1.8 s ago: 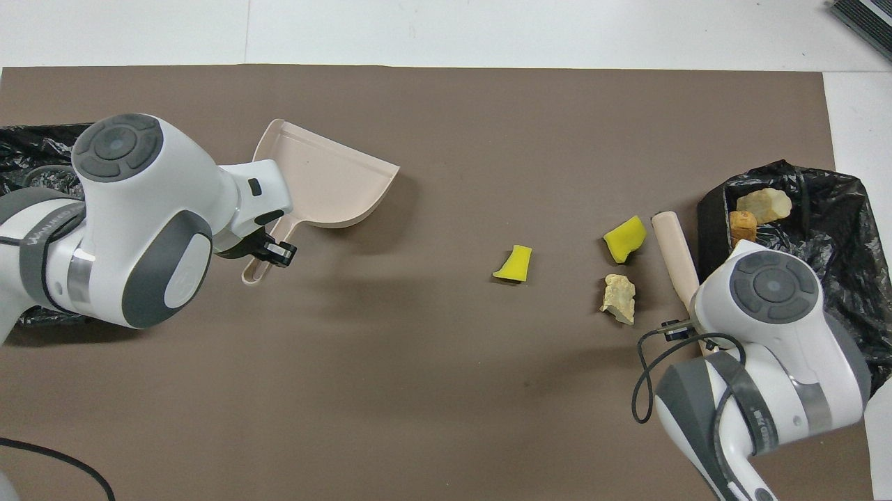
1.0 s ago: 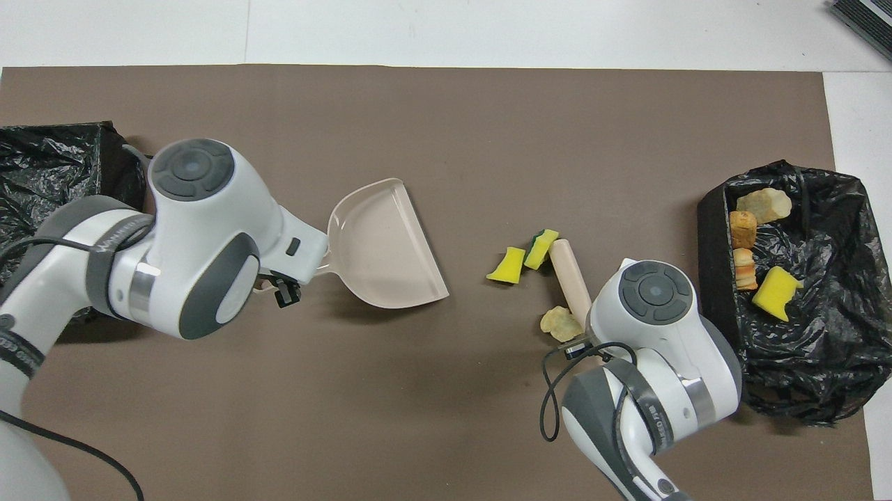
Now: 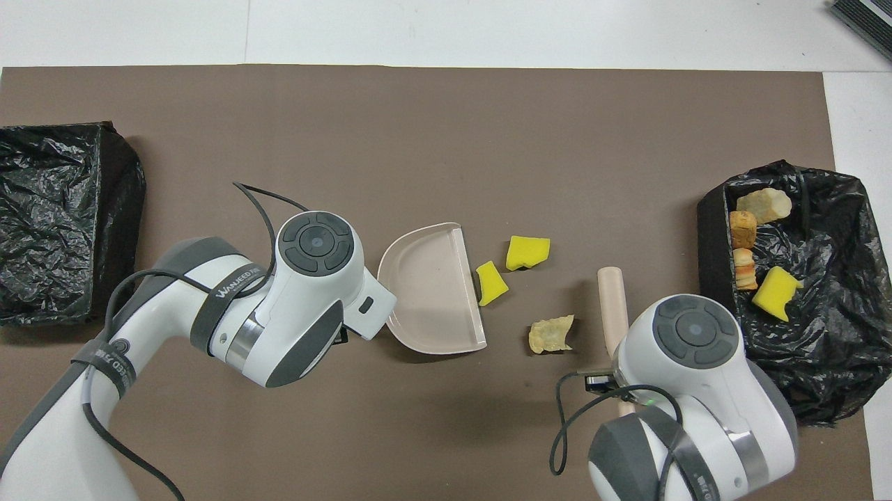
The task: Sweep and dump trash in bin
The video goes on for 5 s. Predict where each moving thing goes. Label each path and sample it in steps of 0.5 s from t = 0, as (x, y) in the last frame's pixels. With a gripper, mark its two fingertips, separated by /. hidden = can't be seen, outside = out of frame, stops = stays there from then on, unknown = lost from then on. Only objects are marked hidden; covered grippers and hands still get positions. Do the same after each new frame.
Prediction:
beige dustpan: (421, 291) (422, 299) (424, 317) (422, 310) (417, 296) (416, 294) (419, 292) (408, 286) (382, 261) (300, 218) (194, 223)
beige hand brush: (619, 351) (579, 358) (508, 349) (495, 334) (554, 298) (544, 294) (500, 321) (539, 318) (618, 318) (560, 348) (463, 375)
small yellow sponge piece: (491, 284) (490, 284) (480, 285) (445, 286) (433, 273) (418, 271) (404, 270) (397, 260) (373, 236) (295, 190) (194, 190)
larger yellow sponge piece: (527, 252) (525, 251) (517, 250) (498, 254) (496, 255) (478, 269) (435, 293) (422, 285) (396, 261) (319, 219) (213, 223)
pale tan foam chunk: (551, 333) (535, 332) (481, 332) (446, 329) (444, 315) (438, 319) (434, 328) (422, 322) (396, 300) (317, 263) (208, 269)
robot's left gripper: (338, 318)/(335, 300) (338, 322)/(336, 304) (342, 334)/(341, 316) (340, 329)/(338, 311) (336, 330)/(332, 313) (332, 341)/(326, 324) (341, 338)/(335, 321) (327, 324)/(323, 306) (300, 297)/(296, 279) (196, 252)/(194, 231) (83, 239)/(85, 217)
robot's right gripper: (630, 390)/(614, 390) (589, 389)/(575, 389) (509, 383)/(495, 383) (500, 374)/(486, 374) (602, 324)/(590, 332) (576, 309)/(565, 318) (510, 350)/(500, 359) (562, 355)/(548, 362) (664, 361)/(647, 366) (575, 395)/(559, 397) (466, 420)/(451, 421)

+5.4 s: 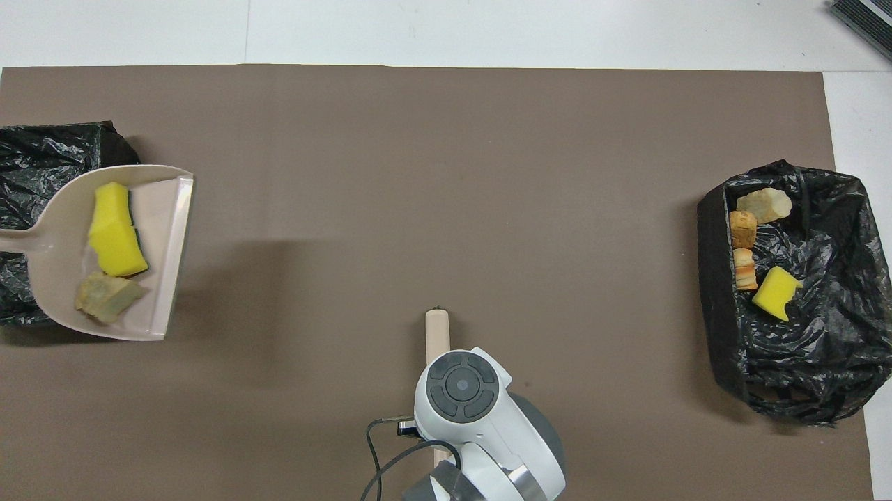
beige dustpan: (99, 250) (19, 256) (7, 228) hidden hidden (61, 238) (126, 223) (214, 197) (296, 183) (374, 186) (417, 196)
small yellow sponge piece: (110, 212) (9, 210) hidden (32, 164) (29, 163) (28, 163) (28, 163) hidden hidden (28, 163) (28, 163)
larger yellow sponge piece: (120, 250) (17, 255) (6, 237) (13, 228) (16, 227) hidden hidden hidden hidden (14, 228) (14, 228)
pale tan foam chunk: (109, 296) (12, 299) hidden (22, 271) (16, 269) hidden hidden hidden hidden (15, 267) (15, 267)
robot's left gripper: outside outside outside outside outside outside outside (115, 266)/(101, 247) (253, 273)/(233, 263) (370, 262)/(351, 261) (437, 271)/(419, 271)
robot's right gripper: (449, 431)/(434, 432) (459, 428)/(428, 429) (524, 334)/(470, 336) (630, 245)/(570, 245) (744, 212)/(673, 216) (814, 229)/(733, 233) (813, 229)/(733, 233) (811, 235)/(732, 237) (855, 263)/(772, 266) (880, 261)/(799, 258) (877, 265)/(796, 262)

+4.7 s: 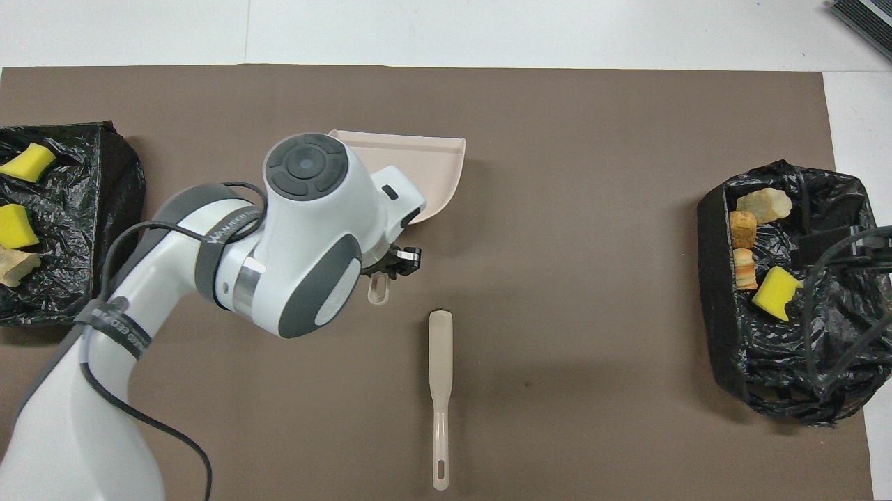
beige dustpan: (397, 186) (426, 200) stops
robot's left gripper: (394, 272)/(375, 271) (439, 276)/(422, 276) (433, 260)/(382, 266) (337, 224)/(279, 234) (218, 225)/(153, 227) (158, 243)/(91, 242) (129, 241)/(57, 239) (112, 226)/(35, 224) (112, 229)/(33, 224) (94, 263)/(15, 257) (94, 268)/(15, 257)

